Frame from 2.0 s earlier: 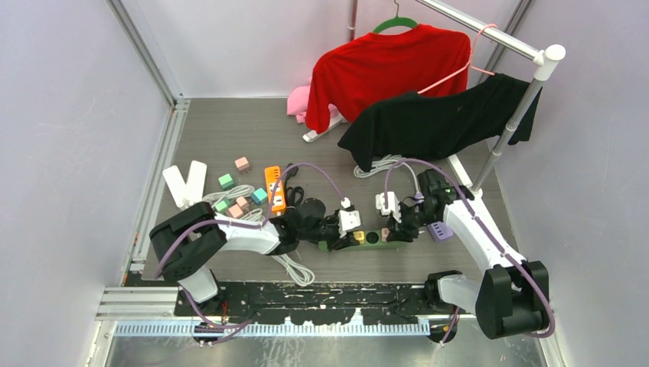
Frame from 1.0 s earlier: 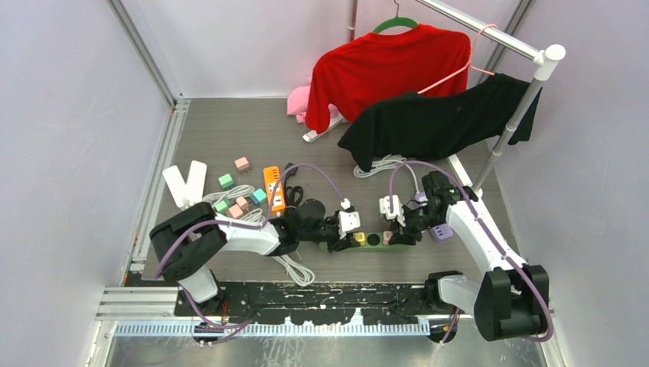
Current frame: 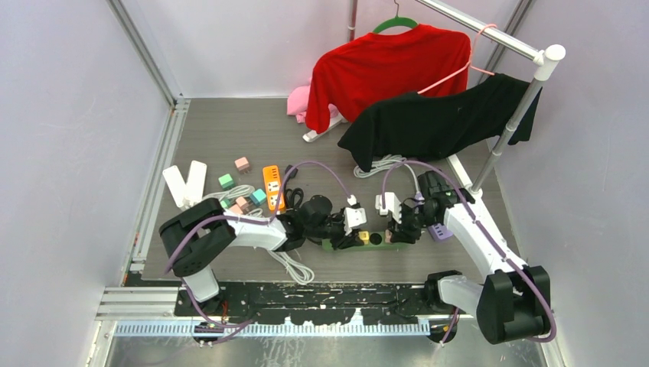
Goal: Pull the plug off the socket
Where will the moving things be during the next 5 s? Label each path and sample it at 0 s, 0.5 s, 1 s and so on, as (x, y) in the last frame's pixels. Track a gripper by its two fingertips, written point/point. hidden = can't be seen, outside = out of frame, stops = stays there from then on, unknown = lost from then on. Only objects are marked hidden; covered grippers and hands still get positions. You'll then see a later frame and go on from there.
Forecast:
pink cube plug: (390, 236) (386, 223) (382, 221) (372, 212) (367, 209) hidden hidden hidden hidden hidden hidden
robot's left gripper: (361, 234)/(362, 241) (362, 236)/(363, 243) (347, 225)/(355, 250) (327, 213)/(345, 233) (337, 210)/(364, 216) (351, 207)/(374, 214) (360, 209)/(373, 213) (343, 213)/(355, 217) (277, 199)/(289, 198) (236, 199)/(248, 194) (232, 187)/(243, 181)
robot's right gripper: (390, 239)/(390, 230) (384, 227)/(385, 218) (380, 223)/(382, 215) (369, 209)/(372, 207) stops

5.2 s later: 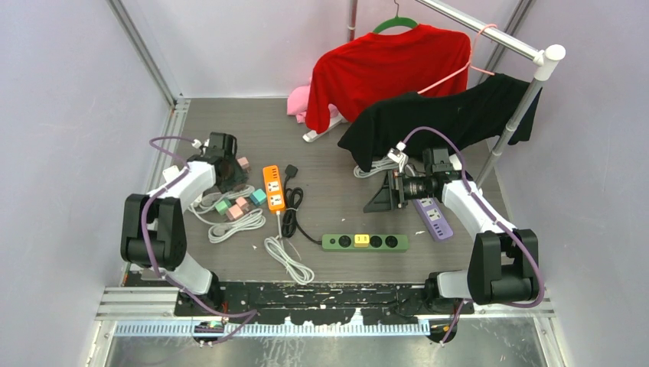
robot's left gripper: (233, 188)/(243, 182) (234, 183)/(254, 171) (286, 189)/(300, 190) (296, 212)/(311, 231) (308, 223)/(322, 245) (324, 232)/(333, 262) (337, 229)/(343, 251) (346, 236)/(349, 250) (349, 234)/(352, 248) (352, 238)/(355, 251) (356, 238)/(357, 251)
robot's right gripper: (364, 209)/(372, 207) (365, 212)/(373, 208) (375, 233)/(379, 210) (383, 255)/(378, 224) (370, 252)/(366, 224) (362, 245)/(361, 228) (361, 246)/(359, 237) (363, 245)/(361, 236) (367, 239)/(367, 230) (368, 241)/(368, 232) (371, 247)/(369, 237)

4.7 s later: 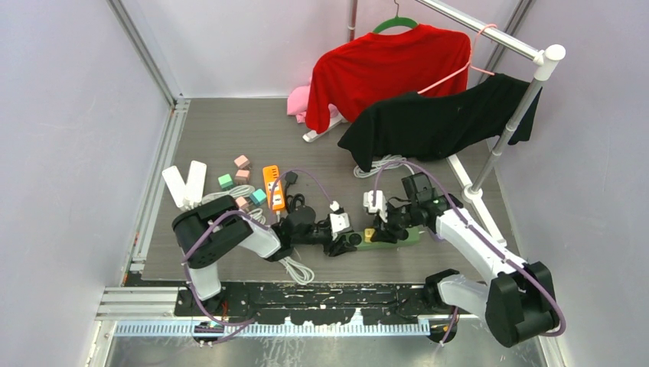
yellow cube plug: (371, 235) (370, 237) (374, 243) (375, 244) (376, 242) (374, 235) (370, 227) (364, 220) (360, 214) hidden hidden
robot's left gripper: (353, 233)/(356, 247) (354, 235)/(356, 248) (357, 240)/(359, 253) (357, 236)/(359, 249) (357, 235)/(359, 248) (360, 240)/(362, 253) (358, 234)/(360, 246) (333, 202)/(346, 223) (335, 218)/(359, 230) (346, 209)/(372, 220) (353, 209)/(367, 214)
robot's right gripper: (371, 238)/(371, 229) (369, 241)/(368, 232) (375, 250)/(372, 240) (374, 243)/(373, 234) (373, 238)/(373, 229) (377, 247)/(374, 238) (372, 231)/(372, 222) (364, 216)/(366, 213) (360, 209)/(362, 209) stops

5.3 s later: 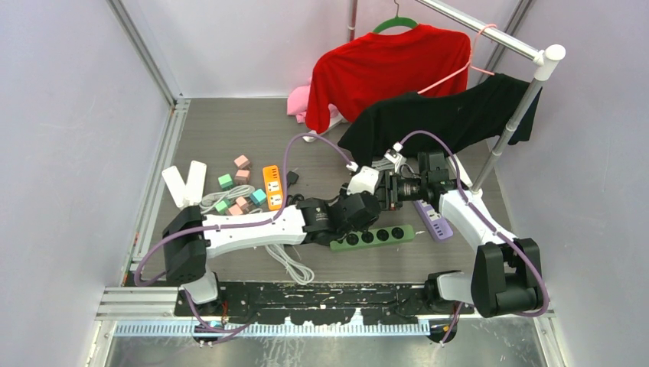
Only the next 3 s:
robot's left gripper: (354, 209)/(367, 214) (352, 210)/(367, 216) (337, 213)/(348, 216) (253, 191)/(264, 187) (234, 193)/(257, 184) (246, 174)/(272, 167) (218, 148)/(243, 157)
robot's right gripper: (360, 208)/(363, 208) (360, 208)/(363, 208) (358, 209)/(367, 208) (359, 213)/(368, 210) (362, 211)/(373, 206) (388, 181)/(412, 168) (426, 127)/(465, 113)

